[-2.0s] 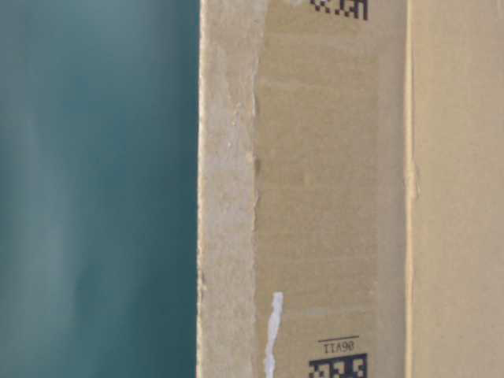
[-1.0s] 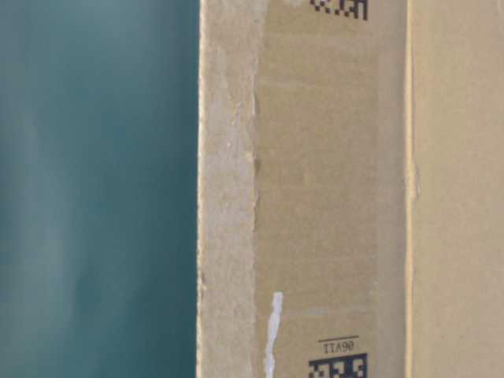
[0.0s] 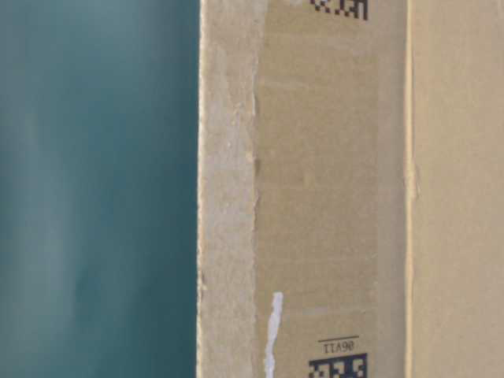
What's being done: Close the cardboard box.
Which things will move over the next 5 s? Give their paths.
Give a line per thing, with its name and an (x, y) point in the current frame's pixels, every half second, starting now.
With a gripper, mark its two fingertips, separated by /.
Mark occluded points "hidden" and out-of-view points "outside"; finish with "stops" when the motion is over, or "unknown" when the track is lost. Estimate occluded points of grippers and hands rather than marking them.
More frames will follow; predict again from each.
cardboard box: (351, 189) (351, 189) (351, 189) (351, 189) (351, 189) (351, 189) (351, 189) (351, 189) (351, 189) (349, 189) (364, 189)
left gripper: outside outside outside (266, 275)/(270, 278) (281, 209)/(284, 213) (304, 201)/(307, 204) (321, 202)/(324, 205) stops

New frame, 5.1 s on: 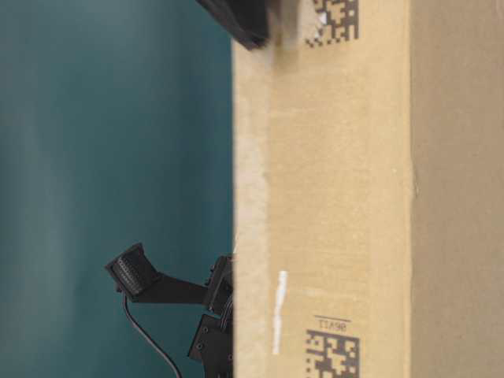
cardboard box: (369, 189) (374, 190) (380, 190) (384, 191) (384, 191) (378, 191) (371, 190) (389, 189) (409, 189) stops
left gripper: (322, 205)/(325, 208) (271, 200)/(271, 201) (221, 195)/(217, 195) (197, 197)/(191, 197) (259, 218)/(257, 221) (249, 209)/(247, 212) (242, 227)/(239, 231) (289, 260)/(287, 263) (326, 277)/(321, 275) (329, 282)/(324, 279) (318, 292)/(309, 288)
right gripper: (262, 45)/(251, 49) (299, 58)/(288, 62) (335, 71)/(324, 75) (364, 81)/(353, 86) (363, 83)/(352, 88) (363, 84)/(352, 89) (360, 83)/(349, 88) (350, 72)/(339, 77) (346, 75)/(335, 79) (337, 80)/(328, 84) (334, 81)/(326, 85)

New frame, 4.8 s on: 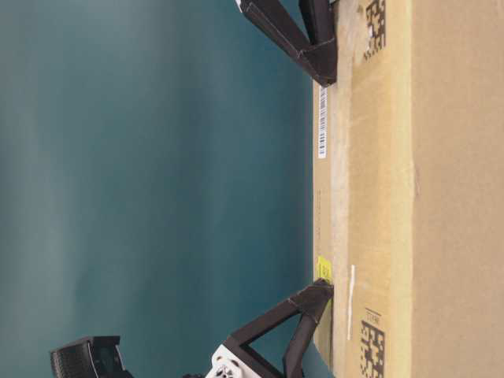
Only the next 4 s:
left gripper: (330, 283)/(324, 280) (300, 305)/(287, 298) (323, 329)/(309, 324) (335, 313)/(324, 309) (341, 306)/(331, 302) stops

